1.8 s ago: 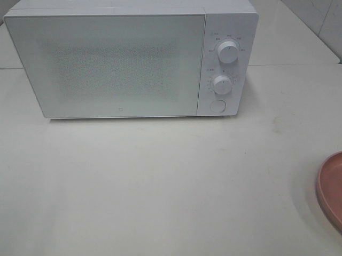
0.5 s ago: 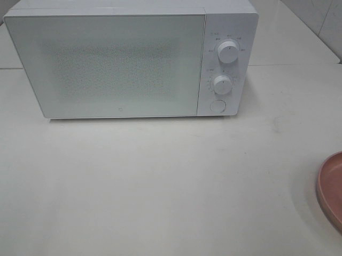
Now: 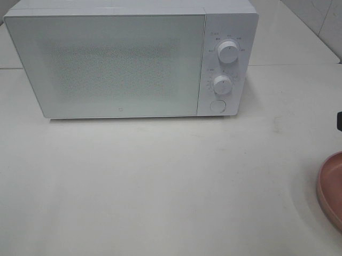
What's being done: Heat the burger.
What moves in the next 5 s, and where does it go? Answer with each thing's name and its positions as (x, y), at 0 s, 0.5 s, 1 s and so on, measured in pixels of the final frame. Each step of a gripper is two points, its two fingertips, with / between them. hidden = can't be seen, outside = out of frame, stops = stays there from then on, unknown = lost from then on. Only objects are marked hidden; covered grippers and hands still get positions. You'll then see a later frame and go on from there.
black robot gripper: outside (338, 97)/(341, 97) (317, 106)/(320, 106) (295, 113)/(298, 113) (270, 118)/(273, 118) (257, 124)/(261, 124) (253, 128)/(256, 129) (249, 131)/(250, 134) (240, 122)/(241, 125) (229, 113)/(229, 116) (225, 110)/(225, 113)

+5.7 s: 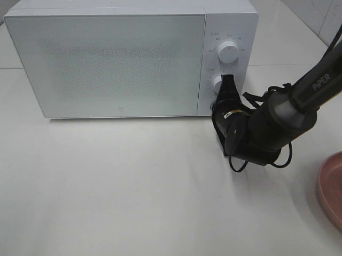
white microwave door: (111, 66) (109, 75) (97, 91) (82, 108) (76, 115) stops
black robot gripper: (220, 106)/(220, 109) (218, 104)/(218, 108) (218, 104)/(218, 107) (218, 104)/(219, 107) (217, 108)/(218, 111) (215, 121)/(217, 124) (232, 141)/(234, 143) (268, 161)/(271, 162) (308, 173)/(312, 174) (326, 182)/(336, 179) (313, 200)/(341, 189)

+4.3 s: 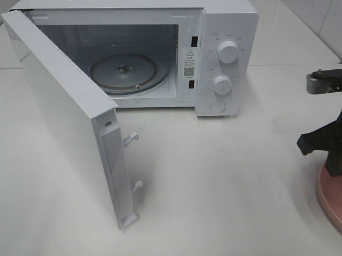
pink plate: (335, 191) (335, 191) (335, 191) (335, 191) (335, 191) (336, 190) (340, 186) hidden hidden (330, 154) (316, 149)
black robot gripper: (331, 174)/(335, 175) (318, 193)/(339, 185) (306, 206)/(339, 192) (302, 211)/(335, 196) (311, 212)/(332, 200) (320, 210)/(328, 203) (333, 213)/(339, 206) (334, 204)/(339, 197) (334, 194)/(339, 187) (330, 190)/(334, 183) (316, 186)/(319, 179)

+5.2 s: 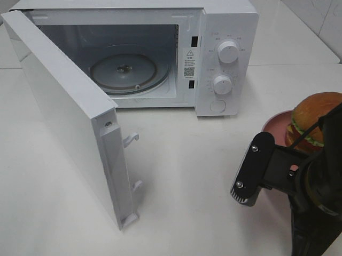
pink plate: (307, 146) (283, 141) (250, 140) (221, 138) (207, 136) (193, 131) (180, 123) (166, 116) (152, 107) (139, 99) (134, 90)
burger: (320, 127) (282, 121) (242, 119) (209, 116) (195, 115) (181, 111) (167, 104) (154, 97) (139, 89) (127, 82) (123, 72)
black robot gripper: (309, 184)/(311, 177) (290, 178)/(291, 171) (266, 174)/(267, 167) (248, 169)/(249, 162) (241, 161)/(243, 154) (231, 153)/(232, 147) (217, 145)/(219, 138) (203, 136)/(205, 130) (185, 124)/(186, 118) (169, 115)/(171, 109) (159, 106)/(160, 100)

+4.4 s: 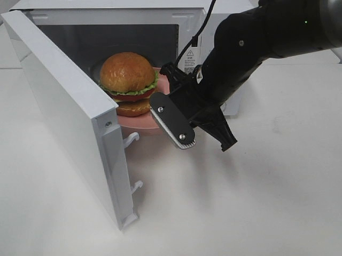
pink plate: (141, 101) (135, 92) (129, 83) (126, 78) (125, 73) (125, 71) stops
burger: (128, 84) (123, 74) (119, 64) (117, 59) (116, 56) stops
black robot gripper: (171, 116)/(173, 110) (161, 108)/(162, 102) (151, 99)/(152, 94) (144, 93)/(145, 88) (141, 90)/(142, 84) (138, 90)/(139, 78) (140, 99)/(141, 71) (149, 105)/(149, 66) (160, 105)/(160, 63) (188, 109)/(192, 64) (221, 139)/(241, 102)

